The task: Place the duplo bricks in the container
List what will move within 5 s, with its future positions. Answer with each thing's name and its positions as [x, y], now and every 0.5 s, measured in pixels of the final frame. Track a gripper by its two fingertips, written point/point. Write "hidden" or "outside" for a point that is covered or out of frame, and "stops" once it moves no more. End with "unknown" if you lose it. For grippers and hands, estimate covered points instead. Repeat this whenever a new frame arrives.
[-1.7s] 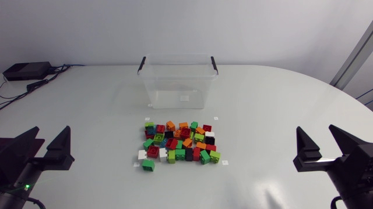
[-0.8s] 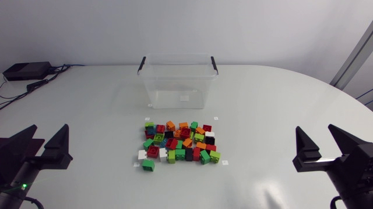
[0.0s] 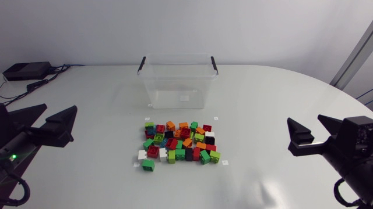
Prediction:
white duplo brick: [143, 154] [143, 154] [143, 154] [143, 154] [143, 154] [143, 154] [143, 154] [143, 154] [143, 156] [141, 157] [145, 131]
lime duplo brick: [215, 157] [215, 157] [215, 157] [215, 157] [215, 157] [215, 157] [215, 157] [215, 157] [215, 157] [215, 157] [216, 146]
robot's left gripper: [49, 108]/[81, 111] [86, 109]/[113, 114] [110, 121]/[129, 132] [123, 131]/[133, 150] [133, 146]/[134, 169] [141, 155]/[140, 176] [146, 154]/[145, 167] [142, 154]/[141, 165] [145, 156]/[144, 167] [142, 157]/[141, 166] [137, 150]/[136, 159]
robot's right gripper: [284, 122]/[316, 119] [270, 125]/[298, 123] [258, 138]/[283, 135] [253, 149]/[275, 140] [243, 161]/[259, 143] [232, 167]/[244, 145] [228, 172]/[237, 150] [226, 173]/[235, 151] [222, 174]/[230, 152] [214, 167]/[221, 149] [215, 162]/[217, 157]

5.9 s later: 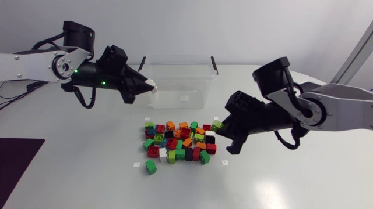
white duplo brick: [151, 86] [154, 76] [157, 66] [164, 79] [172, 92] [172, 101] stops
lime duplo brick: [217, 126] [210, 99] [204, 72] [202, 81] [199, 89] [198, 93] stops
translucent blue duplo brick: [150, 131] [150, 131] [150, 131] [150, 131] [150, 131] [150, 131] [150, 131] [150, 131] [151, 131] [150, 128] [147, 116]
robot's left gripper: [151, 84]/[154, 91] [154, 62]/[159, 66] [155, 63]/[161, 67] [143, 43]/[159, 54] [130, 76]/[143, 92] [131, 112]/[138, 132] [141, 124]/[146, 145] [152, 120]/[151, 139] [156, 125]/[153, 140] [154, 132]/[152, 138] [151, 113]/[149, 121]
robot's right gripper: [217, 135]/[220, 130] [210, 106]/[214, 102] [203, 80]/[207, 77] [196, 65]/[200, 63] [192, 67]/[197, 65] [191, 66]/[205, 57] [208, 87]/[223, 73] [221, 126]/[233, 108] [221, 137]/[232, 119] [208, 152]/[219, 133] [207, 174]/[217, 158]

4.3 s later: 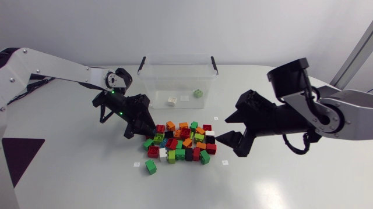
translucent blue duplo brick: [152, 131] [149, 124] [146, 105] [146, 90] [153, 70] [162, 79] [170, 92] [170, 92] [170, 92] [169, 93] [167, 93]
green duplo brick: [205, 157] [205, 157] [205, 157] [204, 156] [205, 149] [209, 123] [210, 95] [203, 79] [197, 62] [190, 75] [180, 96]
red duplo brick: [153, 152] [153, 152] [153, 152] [153, 152] [147, 151] stops
white duplo brick: [163, 154] [163, 154] [163, 154] [163, 154] [154, 155] stops
lime duplo brick: [171, 157] [171, 157] [171, 157] [171, 157] [162, 162] stops
green duplo brick: [180, 154] [180, 154] [180, 154] [180, 154] [171, 157] stops
black duplo brick: [189, 154] [189, 154] [189, 154] [189, 154] [180, 159] stops
red duplo brick: [196, 154] [196, 154] [196, 154] [196, 154] [190, 154] stops
robot's left gripper: [156, 130]/[154, 139] [151, 123]/[150, 130] [149, 103]/[148, 111] [149, 91]/[148, 99] [154, 66]/[156, 72] [159, 64]/[163, 70] [149, 43]/[161, 59] [131, 70]/[141, 92] [135, 117]/[139, 142] [143, 139]/[144, 166] [135, 141]/[136, 164]
robot's right gripper: [215, 143]/[225, 124] [206, 166]/[216, 148] [204, 170]/[214, 155] [201, 167]/[208, 158] [205, 161]/[209, 156] [211, 139]/[215, 135] [210, 99]/[214, 95] [202, 75]/[206, 72] [195, 66]/[199, 64] [188, 67]/[199, 60] [199, 64]/[216, 52]

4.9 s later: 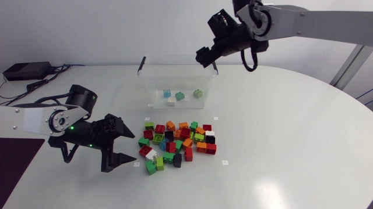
red duplo brick: [211, 149] [211, 149] [211, 149] [211, 149] [211, 149] [211, 149] [209, 149] [206, 149] [206, 146] [212, 136] [215, 124]
green duplo brick: [144, 142] [144, 142] [144, 142] [144, 142] [145, 149] stops
red duplo brick: [146, 151] [146, 151] [147, 151] [149, 152] [151, 153] stops
robot's left gripper: [135, 139]/[136, 163] [138, 133]/[139, 154] [142, 133]/[143, 152] [146, 137]/[146, 152] [145, 154]/[144, 162] [142, 149]/[141, 157] [137, 141]/[137, 149] [135, 137]/[135, 146] [141, 112]/[141, 120] [154, 78]/[156, 85] [145, 102]/[146, 121]
robot's right gripper: [195, 63]/[212, 52] [213, 81]/[230, 68] [218, 101]/[235, 87] [219, 129]/[233, 111] [213, 146]/[223, 126] [213, 163]/[218, 145] [208, 166]/[213, 150] [202, 157]/[206, 144] [203, 156]/[204, 151] [209, 150]/[210, 145] [214, 126]/[216, 121]

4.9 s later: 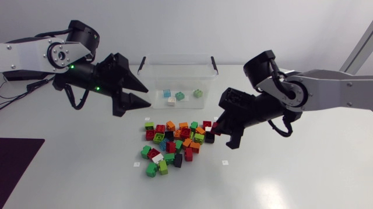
red duplo brick: [216, 129] [210, 103] [205, 77] [202, 67] [200, 62] [197, 75] [194, 100] stops
green duplo brick: [146, 152] [146, 152] [146, 152] [143, 148] [138, 143] [140, 117] [149, 73] [159, 69] [168, 97] stops
robot's left gripper: [149, 93]/[151, 108] [142, 133]/[138, 156] [149, 147]/[142, 169] [150, 153]/[145, 167] [146, 154]/[143, 163] [143, 123]/[141, 132] [155, 69]/[157, 77] [160, 53]/[164, 58] [158, 58]/[168, 72] [135, 77]/[143, 98] [125, 117]/[127, 140]
robot's right gripper: [214, 134]/[216, 129] [211, 92]/[214, 87] [202, 79]/[205, 75] [196, 65]/[200, 62] [196, 64]/[199, 61] [191, 66]/[202, 57] [202, 68]/[216, 56] [212, 109]/[224, 94] [216, 129]/[226, 112] [216, 152]/[223, 135] [209, 151]/[215, 135]

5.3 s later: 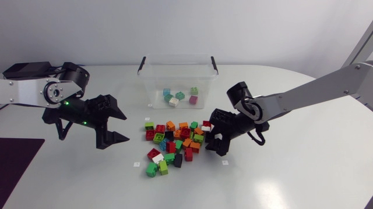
black duplo brick: [209, 138] [211, 140] [215, 141] [219, 139] [217, 118] [216, 96] [214, 75] [202, 65] [196, 93] [199, 94] [199, 94]
red duplo brick: [150, 135] [150, 135] [150, 134] [150, 133] [147, 128] [143, 124] [139, 119] [146, 99] [159, 74] [169, 61] [171, 60]
robot's left gripper: [127, 121]/[129, 143] [136, 127]/[137, 148] [146, 128]/[146, 148] [148, 123]/[148, 142] [153, 132]/[151, 149] [148, 141]/[147, 149] [142, 120]/[141, 128] [147, 103]/[147, 112] [161, 75]/[164, 82] [171, 60]/[174, 66] [169, 56]/[177, 67]
robot's right gripper: [206, 152]/[211, 137] [210, 152]/[212, 145] [216, 149]/[218, 142] [219, 148]/[221, 141] [221, 145]/[223, 137] [224, 124]/[226, 117] [211, 83]/[216, 78] [199, 71]/[203, 67] [191, 71]/[201, 62] [203, 70]/[217, 59] [214, 107]/[226, 94]

